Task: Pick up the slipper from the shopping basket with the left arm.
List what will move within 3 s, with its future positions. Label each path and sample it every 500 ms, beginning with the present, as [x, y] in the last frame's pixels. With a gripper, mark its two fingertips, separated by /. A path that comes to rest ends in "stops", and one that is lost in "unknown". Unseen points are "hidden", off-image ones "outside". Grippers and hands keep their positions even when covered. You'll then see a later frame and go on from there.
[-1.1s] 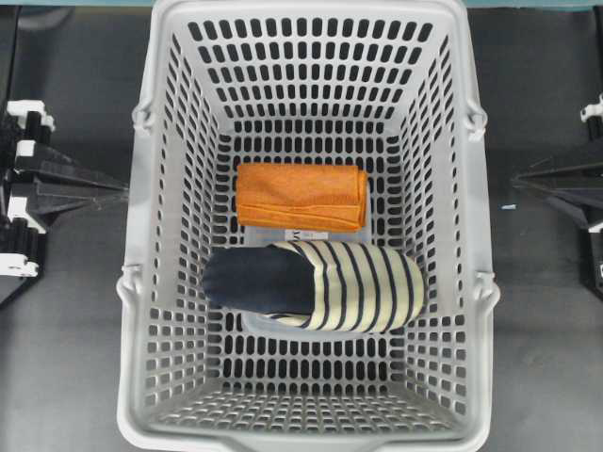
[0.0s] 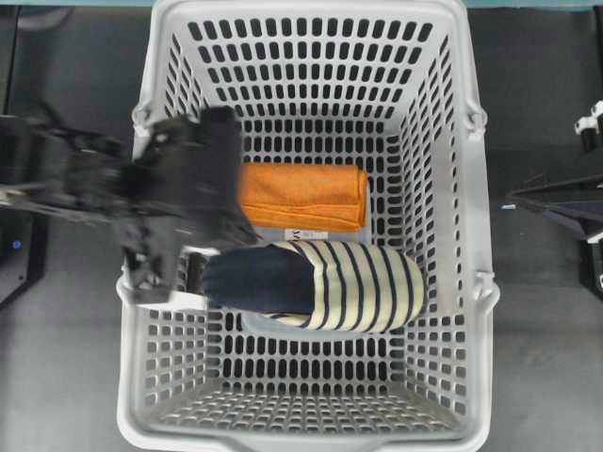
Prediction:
striped slipper: [314, 286] [314, 286] [314, 286] [314, 289] [311, 284] [294, 262] [304, 250]
robot's left gripper: [263, 236]/[263, 243] [334, 232]/[327, 308] [348, 264]/[340, 337] [336, 281]/[331, 323] [352, 284]/[351, 296] [342, 250]/[340, 264] [353, 244]/[351, 258]

